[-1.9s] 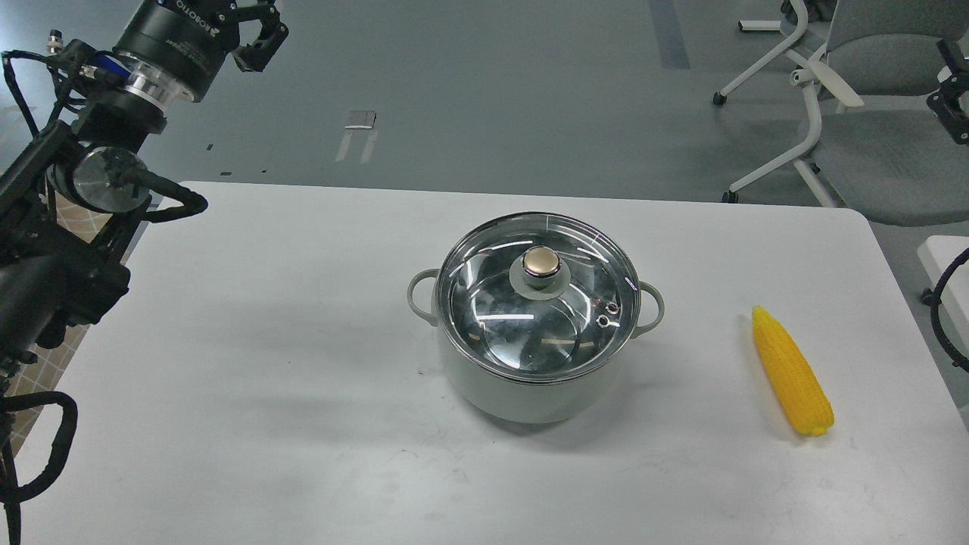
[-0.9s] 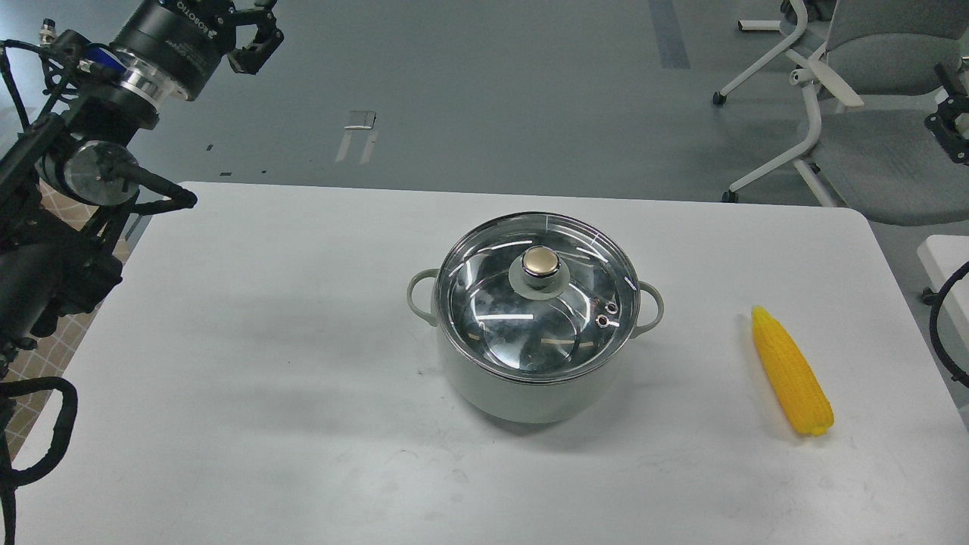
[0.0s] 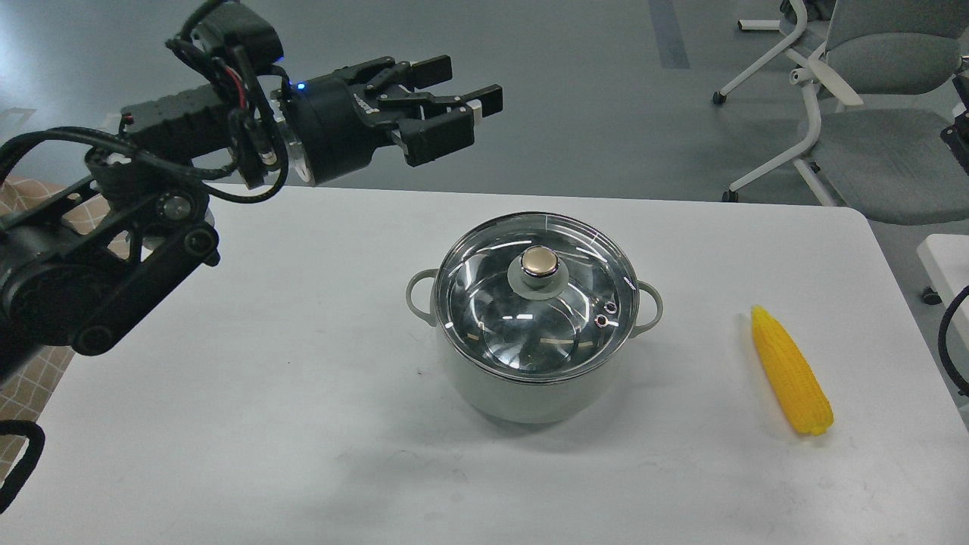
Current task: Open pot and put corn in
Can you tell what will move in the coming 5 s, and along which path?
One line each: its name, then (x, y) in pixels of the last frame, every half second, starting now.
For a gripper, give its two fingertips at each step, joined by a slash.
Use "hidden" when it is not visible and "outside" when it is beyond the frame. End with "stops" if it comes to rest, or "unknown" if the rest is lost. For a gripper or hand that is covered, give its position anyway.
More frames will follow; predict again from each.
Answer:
glass pot lid: (538, 295) (538, 295) (538, 295) (535, 293) (533, 291) (533, 292) (537, 271) (422, 227) (309, 272) (272, 286) (261, 313)
robot's left gripper: (492, 87)/(446, 65) (569, 241)/(535, 186) (579, 281)/(549, 229) (561, 269)/(537, 235) (559, 270)/(539, 243) (558, 275)/(540, 249) (558, 248)/(544, 229) (485, 194)/(469, 174) (327, 244)/(310, 229) (284, 247)/(265, 236) (257, 282)/(236, 271)
robot's right gripper: outside/(966, 77) outside outside outside outside outside outside outside outside outside outside

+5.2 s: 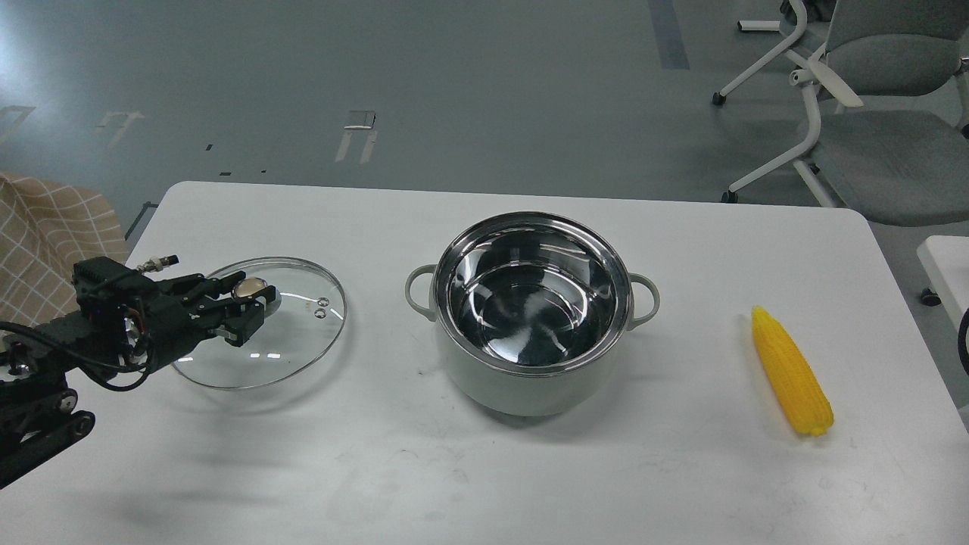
yellow corn cob: (792, 372) (792, 372) (792, 372) (792, 372) (792, 372) (794, 373) (808, 351) (832, 275) (682, 194) (616, 243) (550, 293)
robot's left gripper: (267, 287)/(246, 277) (283, 296)/(245, 280) (275, 108)/(235, 107) outside outside outside outside outside outside outside outside
robot's right gripper: outside outside outside outside (856, 288)/(920, 292) (764, 354)/(819, 354) (783, 376)/(798, 376) (831, 290)/(831, 290) (593, 213)/(593, 213) (529, 296)/(548, 282) (520, 309)/(572, 273)

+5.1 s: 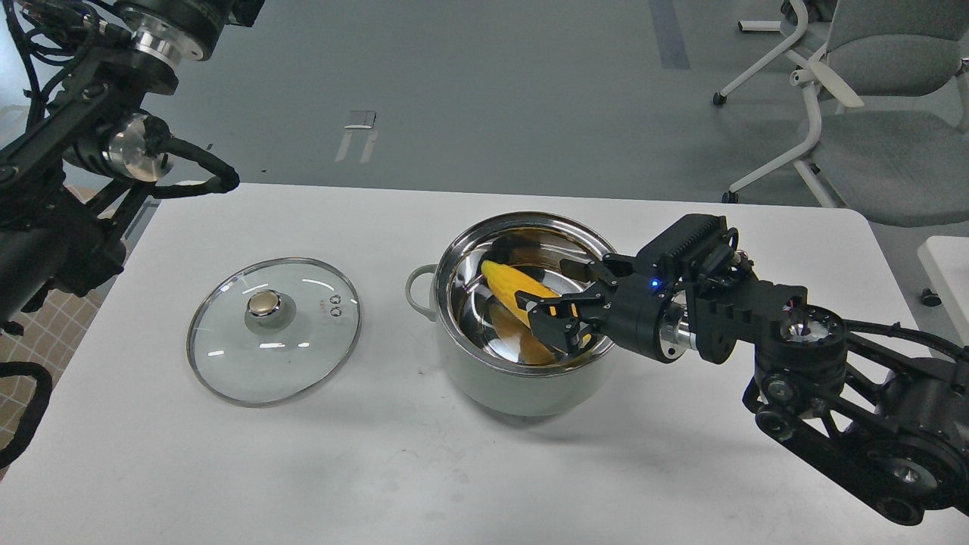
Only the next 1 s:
robot's right gripper: (519, 308)/(571, 272) (558, 146)/(618, 130) outside

